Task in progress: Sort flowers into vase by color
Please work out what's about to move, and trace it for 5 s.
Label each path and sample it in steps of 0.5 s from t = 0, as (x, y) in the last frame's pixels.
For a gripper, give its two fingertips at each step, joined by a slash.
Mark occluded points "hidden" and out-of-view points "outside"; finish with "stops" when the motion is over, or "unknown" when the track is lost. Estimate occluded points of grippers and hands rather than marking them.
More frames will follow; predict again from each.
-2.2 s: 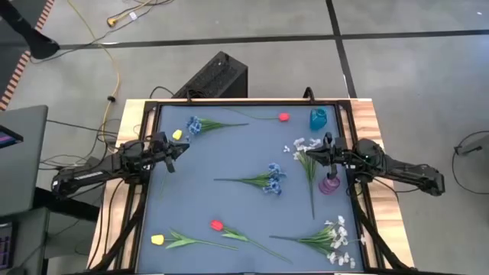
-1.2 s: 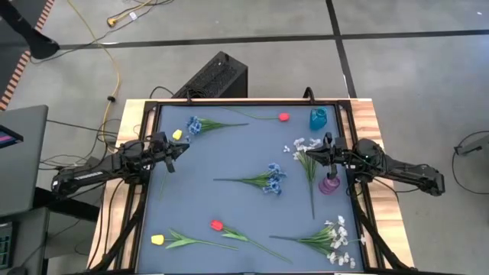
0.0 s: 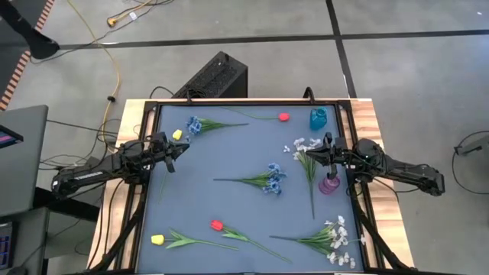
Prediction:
robot's left gripper: (190, 147)/(190, 147) (190, 144)/(190, 144) (190, 145)/(190, 145) (186, 140)/(186, 140) (190, 135)/(191, 136) (191, 123)/(193, 128) (195, 126)/(197, 130) (201, 133)/(202, 137) (201, 130)/(202, 134) stops
robot's right gripper: (306, 154)/(306, 152) (306, 154)/(306, 152) (309, 150)/(309, 148) (314, 140)/(314, 138) (307, 136)/(307, 134) (294, 139)/(294, 138) (285, 196)/(286, 196) (296, 222)/(298, 221) (300, 239)/(304, 235) (304, 246)/(308, 237) (305, 247)/(308, 239)

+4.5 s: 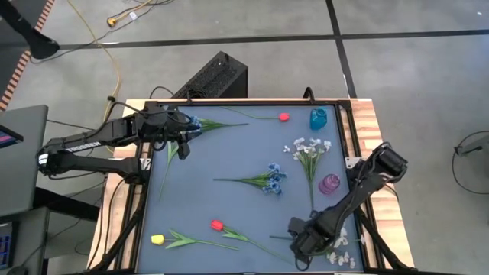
white flower bunch: (325, 241) (326, 242) (321, 242) (285, 211) (249, 175) (233, 166) (233, 163) (232, 163) (230, 161) (211, 170) (220, 185)
robot's left gripper: (200, 129)/(202, 133) (200, 127)/(201, 132) (199, 127)/(201, 131) (201, 132)/(203, 136) (214, 141)/(213, 146) (224, 145)/(223, 149) (228, 138)/(227, 143) (234, 141)/(233, 145) (231, 140)/(231, 140) (217, 141)/(217, 141) (232, 150)/(232, 150)
robot's right gripper: (304, 246)/(308, 237) (305, 247)/(308, 239) (303, 241)/(304, 240) (269, 203)/(270, 202) (245, 161)/(245, 160) (228, 151)/(229, 150) (228, 150)/(228, 149) (228, 149)/(228, 148) (229, 151)/(229, 143) (243, 144)/(243, 128) (240, 139)/(237, 132)

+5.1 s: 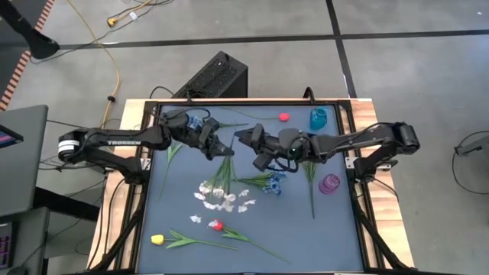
white flower bunch: (222, 188) (225, 188) (228, 189) (228, 189) (223, 185) (232, 163) (279, 116) (308, 89) (315, 83) (322, 78) (319, 79)
robot's left gripper: (234, 154)/(234, 153) (236, 156)/(236, 156) (238, 154)/(238, 154) (238, 155)/(238, 155) (239, 152)/(238, 152) (232, 131)/(231, 129) (229, 118)/(227, 117) stops
robot's right gripper: (239, 139)/(235, 133) (237, 141)/(235, 137) (236, 142)/(235, 139) (235, 145)/(234, 143) (235, 145)/(235, 145) (250, 148)/(250, 147) (295, 116)/(295, 116) (318, 100)/(319, 100) stops

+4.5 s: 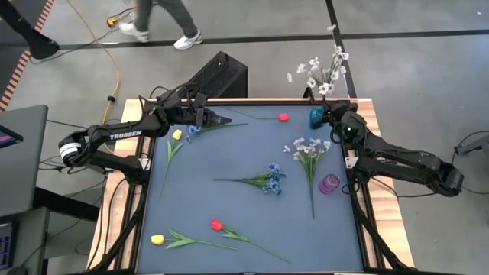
white flower bunch: (322, 78) (319, 79) (315, 80) (318, 82) (324, 87) (322, 99) (321, 105) stops
robot's left gripper: (231, 120)/(230, 120) (231, 120)/(230, 120) (231, 121)/(230, 120) (231, 121)/(230, 120) (231, 120)/(230, 120) (231, 121)/(230, 120) (231, 121)/(230, 121) (231, 122)/(230, 122) (230, 153)/(229, 156) (195, 160)/(199, 165) (167, 161)/(173, 165)
robot's right gripper: (323, 100)/(323, 100) (321, 101)/(321, 100) (320, 103)/(320, 103) (322, 107)/(322, 107) (323, 109)/(323, 109) (320, 110)/(326, 108) (314, 115)/(324, 111) (314, 129)/(323, 124) (303, 155)/(307, 150) (290, 190)/(292, 182) (272, 197)/(273, 189)

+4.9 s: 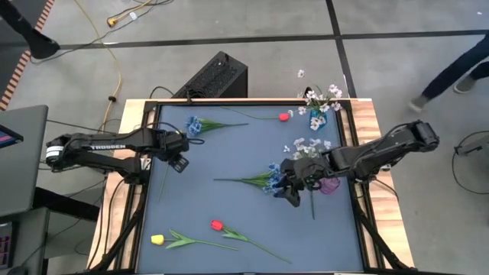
yellow tulip: (171, 156) (171, 156) (172, 155) (180, 152) (186, 130) (199, 109) (220, 104) (232, 108) (244, 110) (245, 106) (245, 105)
robot's left gripper: (171, 155)/(176, 160) (166, 166)/(172, 169) (166, 169)/(171, 171) (177, 167)/(178, 167) (176, 149)/(176, 149) (202, 123)/(202, 123) (224, 127)/(224, 127) (242, 130)/(242, 130) (247, 131)/(247, 131) (247, 127)/(247, 127) (247, 127)/(247, 127)
robot's right gripper: (273, 197)/(275, 188) (270, 195)/(272, 186) (270, 195)/(272, 186) (270, 194)/(271, 185) (273, 201)/(274, 193) (265, 198)/(263, 190) (251, 150)/(250, 141) (246, 138)/(246, 129) (245, 143)/(245, 134) (245, 139)/(245, 131) (242, 132)/(243, 129)

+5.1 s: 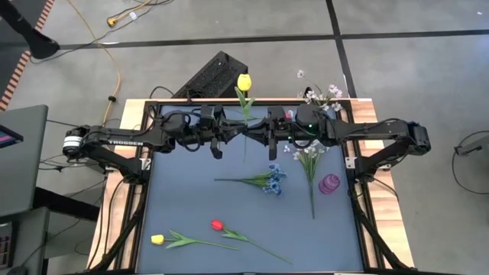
yellow tulip: (244, 105) (274, 95) (303, 85) (345, 41) (353, 39) (350, 50) (356, 67) (361, 80) (359, 84) (350, 85) (341, 86)
robot's left gripper: (247, 127)/(247, 127) (244, 128)/(244, 131) (230, 122)/(231, 127) (230, 120)/(231, 126) (230, 124)/(231, 129) (230, 125)/(231, 130) (230, 127)/(231, 131) (231, 134)/(231, 139) stops
robot's right gripper: (243, 131)/(243, 129) (252, 129)/(252, 129) (295, 108)/(295, 108) (327, 61)/(327, 61) (336, 59)/(337, 59) (340, 69)/(341, 69) (356, 84)/(356, 84) (346, 93)/(346, 93) (343, 94)/(344, 95) (336, 97)/(337, 97) (331, 100)/(331, 100)

